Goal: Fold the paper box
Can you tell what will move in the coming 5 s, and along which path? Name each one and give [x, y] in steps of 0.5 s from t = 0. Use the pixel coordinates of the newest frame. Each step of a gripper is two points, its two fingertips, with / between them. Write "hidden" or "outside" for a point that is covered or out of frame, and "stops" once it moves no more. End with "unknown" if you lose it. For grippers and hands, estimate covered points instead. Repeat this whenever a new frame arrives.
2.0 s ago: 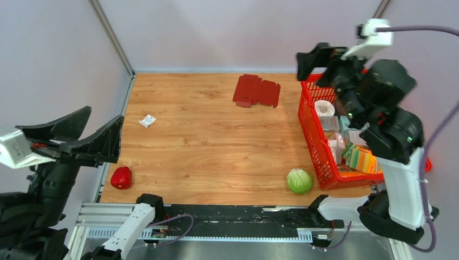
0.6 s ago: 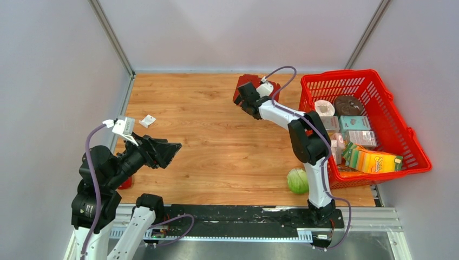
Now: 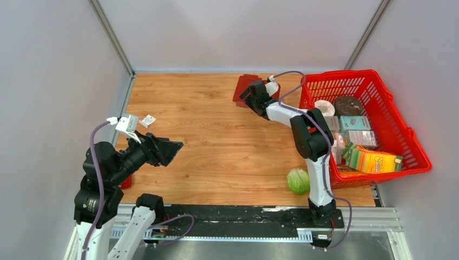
red paper box: [256, 91] [255, 91] [254, 92] [252, 96] [250, 101] [235, 124] [234, 133] [234, 136] [233, 136] [233, 135] [231, 139]
robot's left gripper: [170, 138]/[182, 141] [171, 139]/[183, 141] [172, 139]/[183, 142] [171, 140]/[183, 142] [177, 144]/[188, 145] [193, 154]/[201, 150] [199, 149]/[202, 140] [217, 145]/[217, 133] [219, 136]/[219, 136] [219, 136]/[219, 136] [216, 143]/[216, 143]
robot's right gripper: [243, 95]/[253, 104] [243, 97]/[253, 106] [243, 95]/[249, 102] [245, 97]/[246, 98] [246, 113]/[246, 113] [235, 133]/[235, 133] [236, 138]/[236, 138] [236, 140]/[236, 140] [236, 151]/[246, 153] [223, 163]/[235, 147] [220, 147]/[224, 141]

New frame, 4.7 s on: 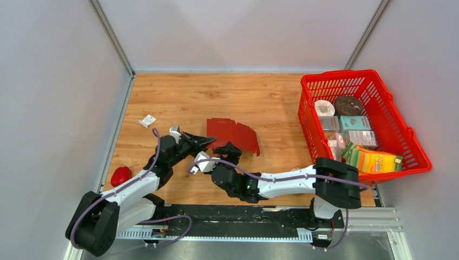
red paper box: [232, 136] [229, 141] [237, 150] [238, 169] [235, 190] [234, 184] [234, 174] [231, 178] [229, 176] [229, 166] [222, 112]
robot's left gripper: [215, 138]/[215, 138] [214, 145]/[214, 141] [187, 148]/[194, 144] [200, 153]/[210, 157] [217, 163]/[222, 169] [216, 167]/[220, 173] [219, 161]/[220, 165] [215, 163]/[215, 163] [218, 168]/[218, 168] [218, 153]/[218, 154] [188, 91]/[198, 92]
robot's right gripper: [221, 154]/[229, 142] [221, 145]/[222, 144] [229, 145]/[229, 144] [242, 156]/[242, 156] [239, 170]/[239, 170] [243, 163]/[243, 163] [248, 153]/[248, 153] [249, 151]/[257, 137] [232, 160]/[233, 148] [227, 147]/[227, 147] [224, 95]/[224, 95]

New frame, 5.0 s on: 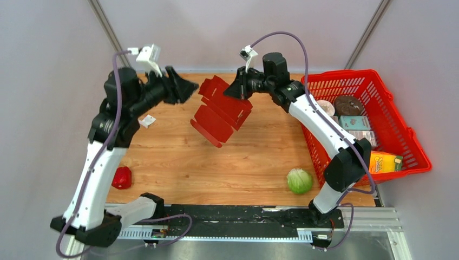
red paper box: [222, 111] [222, 106] [222, 108] [223, 108] [224, 108] [225, 108] [227, 108] [227, 114] [228, 120] [229, 126] [225, 124]
robot's left gripper: [189, 84]/[199, 84] [207, 67]/[212, 65] [217, 71]/[218, 71] [231, 83]/[232, 83] [200, 91]/[203, 91] [201, 96]/[202, 96] [207, 96]/[209, 96] [210, 103]/[214, 103] [199, 97]/[212, 101] [203, 99]/[212, 102] [211, 106]/[211, 106]
robot's right gripper: [225, 93]/[225, 93] [225, 88]/[225, 88] [225, 91]/[225, 91] [226, 90]/[226, 90] [233, 88]/[233, 88] [234, 88]/[234, 88] [234, 89]/[234, 89] [233, 92]/[233, 92] [231, 98]/[231, 98] [230, 104]/[230, 104] [229, 108]/[229, 108]

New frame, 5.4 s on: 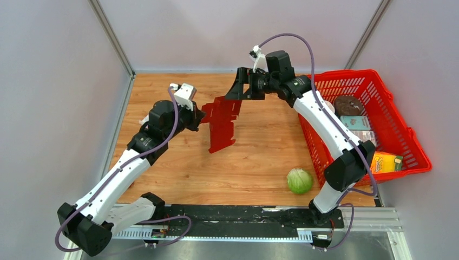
red paper box: [222, 123] [222, 124] [222, 126] [222, 128] [220, 128] [217, 127] [229, 137] [241, 147] [246, 150] [239, 142] [232, 133]
robot's left gripper: [205, 113]/[205, 113] [203, 115]/[203, 115] [204, 118]/[204, 118] [205, 119]/[205, 119] [205, 119]/[205, 119] [199, 131]/[205, 132] [188, 137]/[196, 137] [179, 133]/[189, 133] [185, 140]/[196, 141] [189, 144]/[199, 144] [191, 140]/[201, 138]
robot's right gripper: [227, 97]/[242, 97] [232, 94]/[242, 106] [229, 100]/[235, 112] [229, 104]/[232, 111] [228, 106]/[229, 108] [231, 113]/[231, 113] [234, 115]/[234, 115] [256, 133]/[256, 133] [236, 131]/[236, 131] [229, 127]/[229, 127] [222, 112]/[222, 112]

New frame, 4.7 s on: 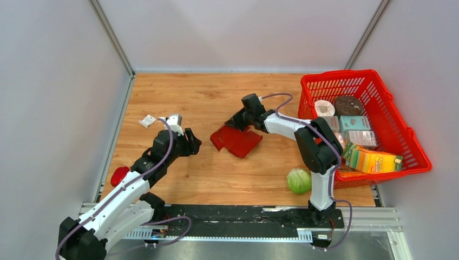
red paper box: [237, 140] [229, 127] [230, 128] [233, 128] [236, 128] [236, 128] [237, 130] stops
robot's left gripper: [190, 142]/[200, 141] [193, 139]/[202, 138] [198, 140]/[204, 138] [206, 137]/[208, 136] [215, 135]/[217, 134] [219, 137]/[222, 136] [220, 138]/[225, 137] [218, 132]/[224, 133] [219, 128]/[223, 128] [220, 130]/[223, 130] [218, 130]/[218, 130]
robot's right gripper: [227, 122]/[227, 122] [223, 112]/[223, 112] [226, 116]/[226, 116] [227, 115]/[227, 115] [228, 116]/[228, 116] [229, 118]/[229, 118] [231, 120]/[231, 120] [230, 120]/[230, 120] [231, 119]/[231, 119] [233, 121]/[233, 121] [234, 124]/[234, 124]

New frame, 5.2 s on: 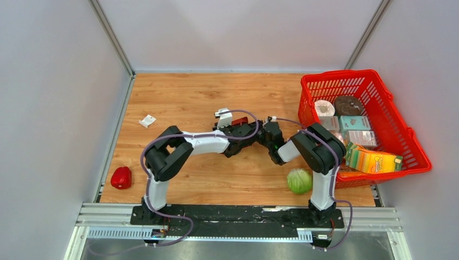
red paper box: [240, 131] [229, 140] [225, 145] [221, 143] [216, 146] [215, 145] [214, 143] [213, 142] [211, 142] [209, 144] [208, 147]
robot's left gripper: [215, 133]/[215, 133] [211, 134]/[211, 134] [209, 135]/[209, 135] [202, 131]/[202, 131] [199, 133]/[199, 133] [198, 133]/[198, 133] [197, 133]/[197, 133] [192, 135]/[192, 135] [187, 132]/[187, 132] [189, 137]/[189, 137] [189, 142]/[189, 142]
robot's right gripper: [233, 126]/[234, 128] [244, 132]/[253, 140] [241, 129]/[255, 129] [226, 133]/[239, 130] [224, 130]/[236, 128] [223, 128]/[231, 128] [223, 126]/[226, 128] [226, 126]/[238, 128] [237, 148]/[247, 145] [227, 140]/[239, 136] [231, 135]/[240, 132]

